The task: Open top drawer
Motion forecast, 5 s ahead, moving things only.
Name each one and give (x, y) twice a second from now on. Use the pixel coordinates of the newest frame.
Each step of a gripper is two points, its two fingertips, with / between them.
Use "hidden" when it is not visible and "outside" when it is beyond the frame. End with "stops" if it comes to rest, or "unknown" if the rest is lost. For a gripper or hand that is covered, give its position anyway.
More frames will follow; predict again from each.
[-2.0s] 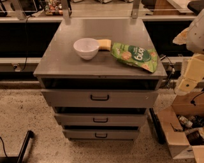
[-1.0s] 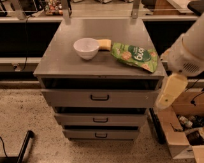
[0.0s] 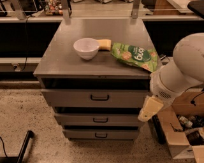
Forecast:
robot gripper with yellow fingers: (150, 76)/(141, 120) (149, 77)/(138, 121) (147, 79)/(134, 123) (145, 81)/(131, 124) (142, 82)/(130, 126) (140, 85)/(130, 127) (138, 85)/(129, 127) (135, 84)/(131, 125) (132, 83)/(131, 123) (129, 82)/(131, 121) (127, 82)/(131, 119)

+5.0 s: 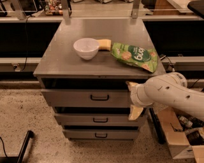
gray drawer with black handle: (100, 94) (100, 94) (100, 94) (100, 94) (100, 96) (100, 99) (99, 101) stops
robot gripper with yellow fingers: (127, 82)/(131, 119) (126, 82)/(129, 116) (125, 85)/(127, 114) (125, 87)/(127, 112) (127, 91)/(130, 117) (129, 99)/(134, 124) (128, 103)/(135, 130) (125, 94)/(135, 130) (124, 78)/(134, 124) (122, 83)/(127, 110) (122, 92)/(123, 95)

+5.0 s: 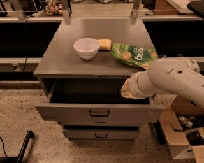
gray drawer with black handle: (99, 101) (99, 101) (99, 101) (99, 101) (99, 102) (99, 104) (99, 108) (99, 112) stops
robot gripper with yellow fingers: (122, 92)/(123, 95) (120, 91)/(121, 94) (120, 95)/(121, 97) (122, 99)/(124, 102) (126, 102)/(127, 105) (128, 107)/(130, 110) (131, 115)/(133, 118) (131, 119)/(134, 123) (133, 110)/(135, 114) (134, 103)/(136, 107) (133, 100)/(135, 103)

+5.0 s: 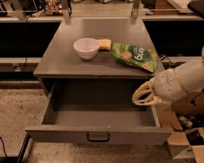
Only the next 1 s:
robot gripper with yellow fingers: (133, 100)/(135, 103) (131, 94)/(138, 110) (128, 75)/(150, 126)

